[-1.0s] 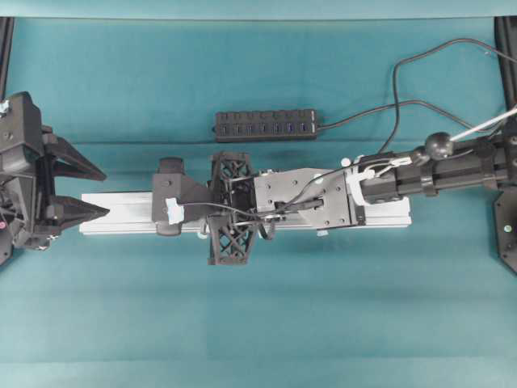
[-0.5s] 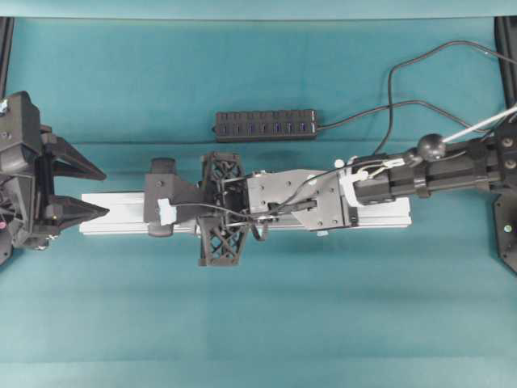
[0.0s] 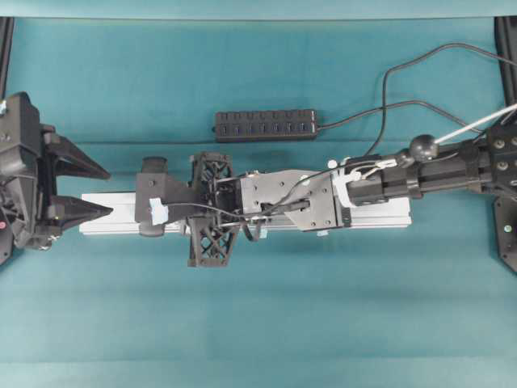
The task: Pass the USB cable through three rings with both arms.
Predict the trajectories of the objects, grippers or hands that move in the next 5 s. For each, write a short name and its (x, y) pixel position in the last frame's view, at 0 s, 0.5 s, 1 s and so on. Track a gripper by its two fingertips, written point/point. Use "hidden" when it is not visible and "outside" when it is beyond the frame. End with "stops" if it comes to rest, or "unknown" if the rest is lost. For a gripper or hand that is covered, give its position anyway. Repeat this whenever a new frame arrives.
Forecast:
black USB cable: (382, 131) (381, 131) (379, 131) (379, 131) (379, 131) (379, 131) (379, 131) (368, 131) (358, 134) (355, 139) (354, 142)
robot's left gripper: (108, 173)/(112, 214) (126, 195)/(126, 237) (149, 202)/(151, 242) (158, 196)/(161, 235) (163, 200)/(165, 231) (165, 212)/(166, 223) (163, 212)/(164, 223) (150, 215)/(151, 226) (139, 210)/(139, 222) (131, 197)/(131, 209) (131, 196)/(131, 209)
robot's right gripper: (180, 219)/(180, 216) (177, 220)/(177, 217) (174, 220)/(174, 217) (174, 220)/(174, 217) (173, 220)/(173, 217) (173, 220)/(173, 217) (182, 236)/(184, 207) (188, 234)/(191, 188) (195, 217)/(199, 171) (222, 199)/(226, 159) (274, 199)/(278, 165)

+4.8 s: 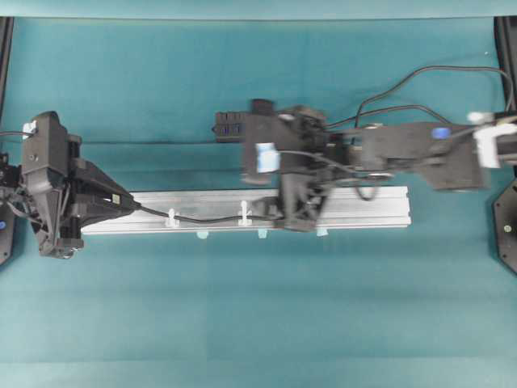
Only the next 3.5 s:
robot's right gripper: (251, 198)/(255, 158) (289, 204)/(291, 175) (287, 204)/(288, 174) (287, 201)/(289, 171) (289, 201)/(291, 171) stops

